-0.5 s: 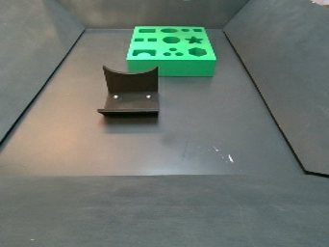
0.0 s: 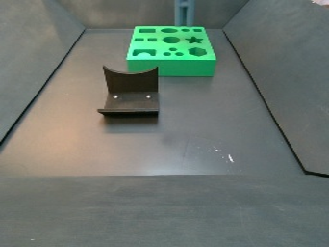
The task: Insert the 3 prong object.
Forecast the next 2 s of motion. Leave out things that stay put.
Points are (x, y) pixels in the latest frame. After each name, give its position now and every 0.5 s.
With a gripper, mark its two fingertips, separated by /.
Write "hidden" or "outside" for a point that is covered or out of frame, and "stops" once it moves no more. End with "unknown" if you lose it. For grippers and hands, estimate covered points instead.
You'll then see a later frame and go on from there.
blue three-prong peg: (184, 6) (174, 19) (174, 24) (173, 26) (173, 31)
robot gripper: outside outside (159, 7)/(189, 6) (158, 11)/(188, 10) (158, 20)/(188, 19)

